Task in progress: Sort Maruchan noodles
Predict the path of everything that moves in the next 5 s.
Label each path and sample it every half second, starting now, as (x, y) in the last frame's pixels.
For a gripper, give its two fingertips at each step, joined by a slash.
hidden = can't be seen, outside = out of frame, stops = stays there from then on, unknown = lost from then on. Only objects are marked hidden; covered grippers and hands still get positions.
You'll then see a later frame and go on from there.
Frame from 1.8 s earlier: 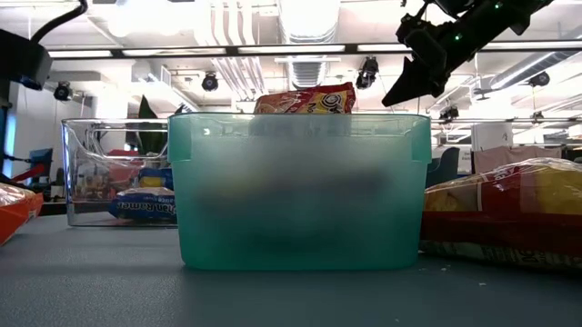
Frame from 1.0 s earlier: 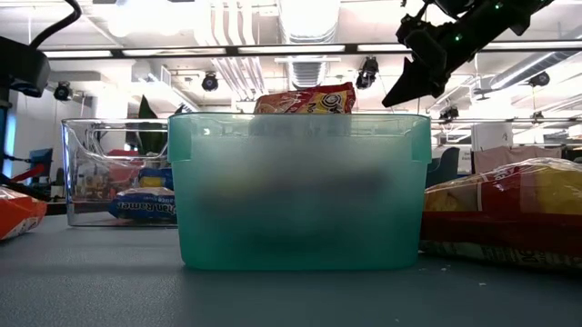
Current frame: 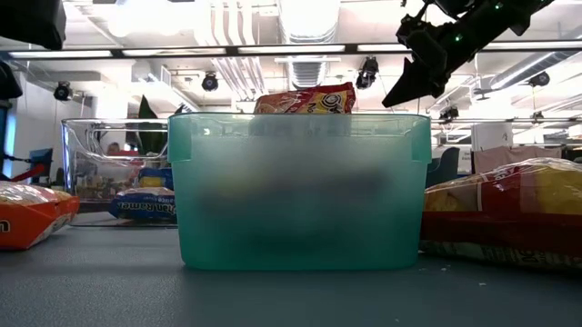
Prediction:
orange ramen packet: (27, 215) (27, 215) (27, 215) (26, 212) (25, 208) (24, 204) (26, 198) (86, 99) (188, 2) (277, 14) (318, 36)
robot's left gripper: outside outside outside outside outside outside outside outside outside outside (292, 24)/(292, 24)
robot's right gripper: (383, 105)/(383, 105) (383, 105)/(383, 105) (383, 105)/(383, 105) (383, 105)/(383, 105) (383, 105)/(383, 105) (383, 105)/(383, 105) (383, 106)/(383, 106) (383, 106)/(383, 106) (384, 105)/(384, 105) (396, 67)/(396, 68) (426, 22)/(425, 22)

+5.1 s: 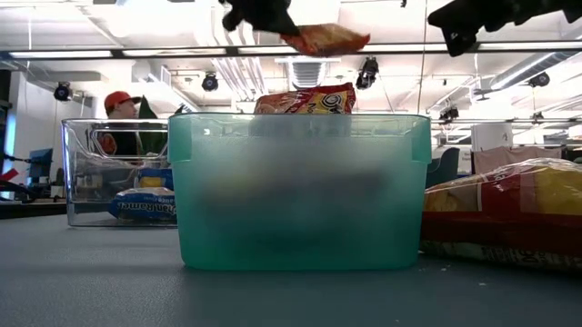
orange ramen packet: (326, 40) (344, 66) (345, 109) hidden hidden hidden hidden hidden hidden hidden hidden
robot's left gripper: (294, 31)/(294, 31) (309, 60)/(309, 60) (327, 99)/(327, 99) (338, 121)/(339, 121) (331, 130)/(337, 129) (335, 68)/(345, 68) (285, 26)/(288, 25) (251, 29)/(253, 27) (240, 47)/(242, 47) stops
robot's right gripper: (428, 20)/(427, 21) (428, 20)/(427, 20) (431, 30)/(431, 30) (432, 32)/(431, 32) (432, 33)/(432, 33) (431, 39)/(431, 39) (409, 84)/(409, 84) (364, 91)/(365, 91) (325, 136)/(325, 136) (330, 153)/(330, 153) (338, 160)/(338, 160)

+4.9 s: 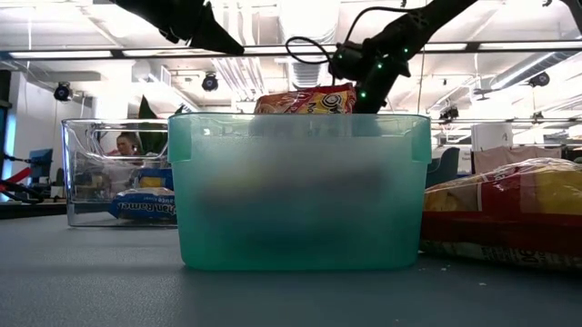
robot's right gripper: (336, 158)/(336, 158) (333, 144)/(333, 144) (336, 166)/(336, 166) (339, 150)/(340, 150) (351, 156)/(351, 156) (383, 153)/(384, 153) (371, 144)/(372, 144) (364, 122)/(364, 122) (374, 62)/(374, 62) (398, 48)/(412, 68) (390, 19)/(419, 56)

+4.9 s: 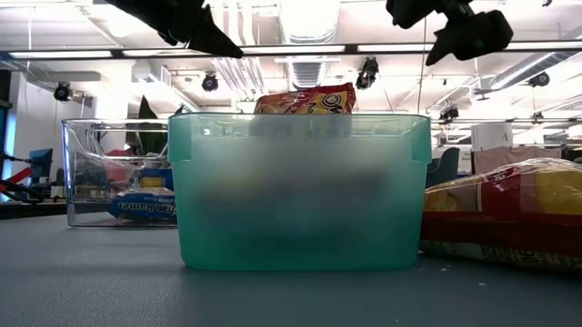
blue ramen packet: hidden hidden hidden hidden hidden hidden hidden (567, 159) (445, 94) (346, 47) (280, 55)
robot's left gripper: (238, 53)/(240, 53) (238, 53)/(240, 53) (238, 53)/(240, 53) (237, 55)/(240, 55) (237, 55)/(240, 55) (237, 55)/(240, 55) (237, 55)/(240, 55) (238, 55)/(240, 55) (240, 47)/(242, 46) (207, 8)/(209, 6) (176, 1)/outside
robot's right gripper: (398, 26)/(428, 62) (454, 57)/(484, 72) (576, 113)/outside outside outside outside outside outside (436, 71)/(437, 71) (355, 22)/(355, 22) (270, 3)/(271, 4)

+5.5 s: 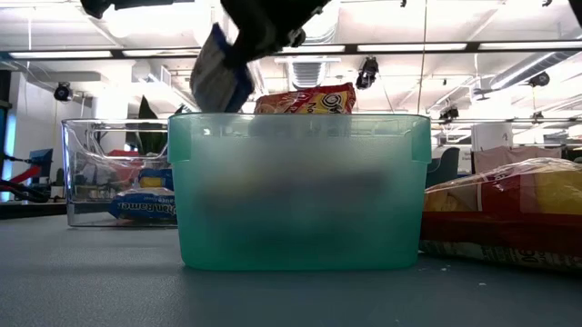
blue ramen packet: (222, 76) (198, 123) (182, 146) (173, 153) stops
robot's left gripper: outside outside outside (172, 4)/(174, 1) (188, 23)/(188, 22) (213, 74)/(213, 74) (181, 116)/(181, 116) (162, 136)/(162, 136) (163, 143)/(163, 143) (160, 153)/(160, 153) (182, 147)/(182, 147)
robot's right gripper: (231, 63)/(232, 63) (226, 86)/(229, 85) (223, 86)/(230, 85) (220, 68)/(225, 68) (266, 38)/(266, 38) (326, 44)/(326, 44) (359, 17)/(359, 17) (366, 15)/(366, 15) (368, 24)/(368, 24) (368, 24)/(368, 24) (370, 29)/(370, 29)

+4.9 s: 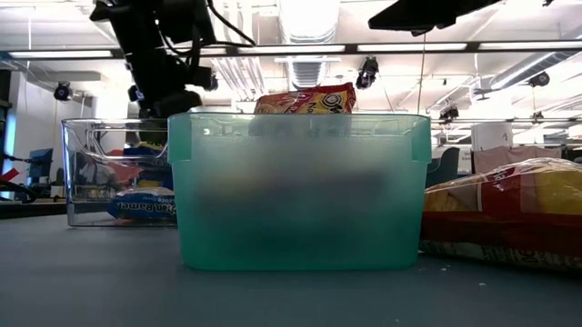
blue ramen packet: (173, 154) (173, 154) (174, 160) (175, 167) stops
robot's left gripper: (182, 150)/(182, 150) (165, 152)/(165, 152) (176, 163)/(176, 163) (197, 164)/(197, 164) (201, 159)/(201, 159) (219, 112)/(219, 112) (230, 10)/(230, 10) (223, 22)/(223, 22) (221, 38)/(221, 38) (203, 30)/(203, 30) (216, 38)/(216, 38)
robot's right gripper: (369, 25)/(369, 25) (370, 29)/(370, 29) (370, 29)/(370, 29) (370, 29)/(370, 29) (370, 29)/(370, 29) (371, 33)/(371, 33) (371, 33)/(371, 33) (372, 30)/(372, 30) (431, 37)/(431, 37) (475, 101)/(475, 101) (478, 119)/(478, 119)

